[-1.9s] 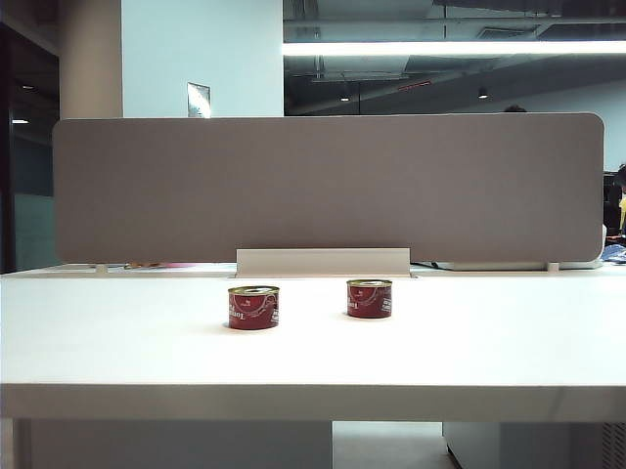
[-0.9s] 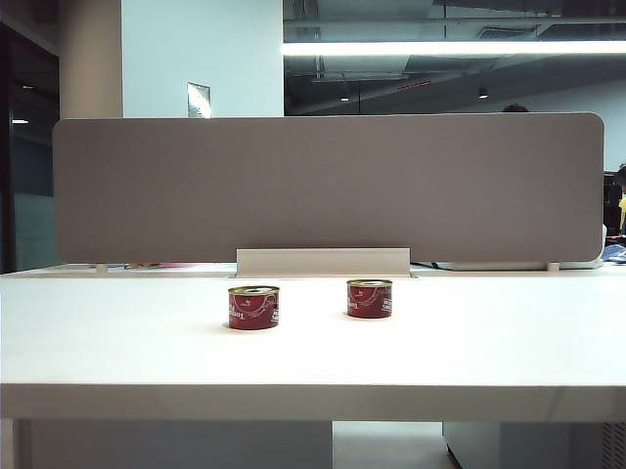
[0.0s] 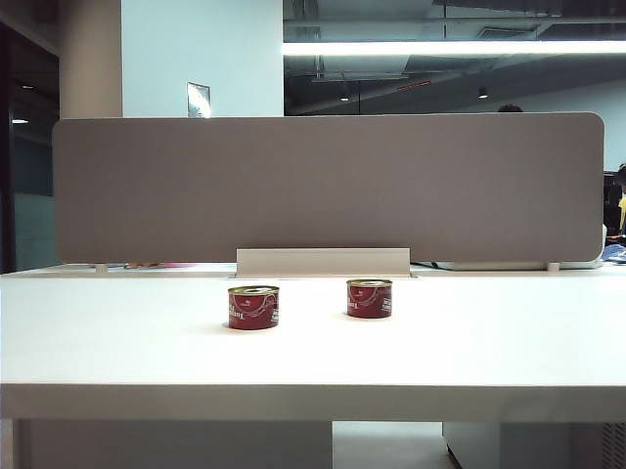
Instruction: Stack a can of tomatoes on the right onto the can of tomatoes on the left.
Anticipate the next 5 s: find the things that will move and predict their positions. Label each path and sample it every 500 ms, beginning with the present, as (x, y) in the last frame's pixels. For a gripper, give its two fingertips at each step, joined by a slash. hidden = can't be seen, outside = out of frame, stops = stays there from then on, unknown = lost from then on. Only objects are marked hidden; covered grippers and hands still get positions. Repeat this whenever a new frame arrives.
red tomato can: (370, 298) (370, 298) (370, 298) (370, 298) (370, 298) (370, 298) (370, 298) (370, 298) (370, 298) (371, 297) (319, 267)
robot's right gripper: outside (611, 109)/(612, 109) (490, 144)/(491, 144) (420, 189)/(436, 191) (339, 221)/(394, 228) (332, 266)/(390, 270) (336, 279)/(394, 280) (337, 305)/(395, 305) (345, 301)/(385, 301) (349, 299)/(383, 298) (313, 251)/(346, 251)

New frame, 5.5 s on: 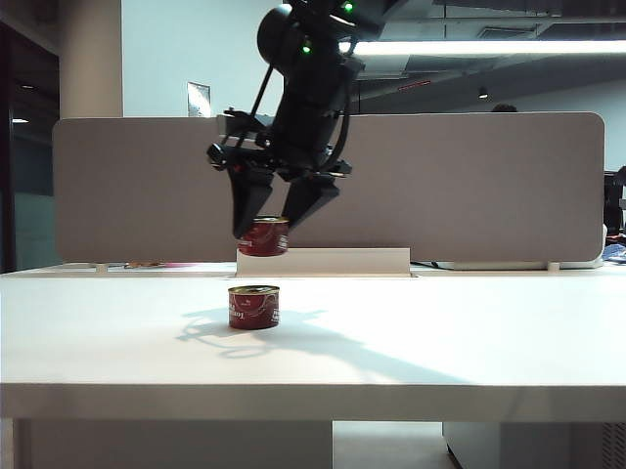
red tomato can: (263, 235) (255, 257) (258, 265) (255, 266) (252, 269) stops
robot's right gripper: (241, 238)/(276, 237) (231, 259)/(267, 257) (236, 269)/(272, 267) (235, 268)/(271, 266) (228, 267)/(264, 266) (227, 277)/(263, 276) (223, 278)/(263, 276) (219, 261)/(274, 259) (252, 185)/(297, 183) (363, 132)/(363, 132) (443, 114)/(443, 114)

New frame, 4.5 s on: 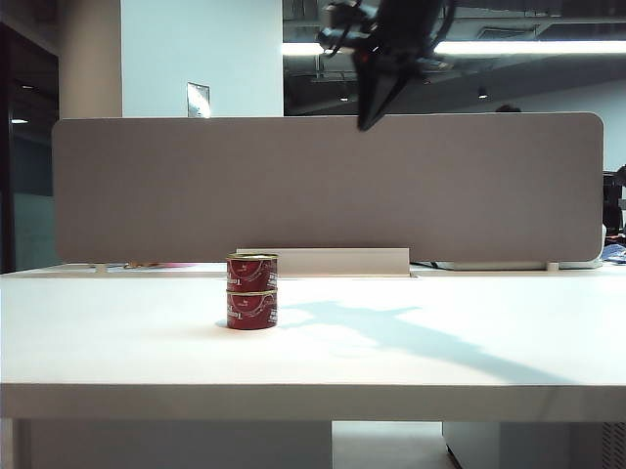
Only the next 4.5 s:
robot's right gripper: (360, 134)/(360, 134) (440, 114)/(440, 114) (511, 119)/(511, 119) (598, 162)/(598, 162) outside outside outside outside outside outside

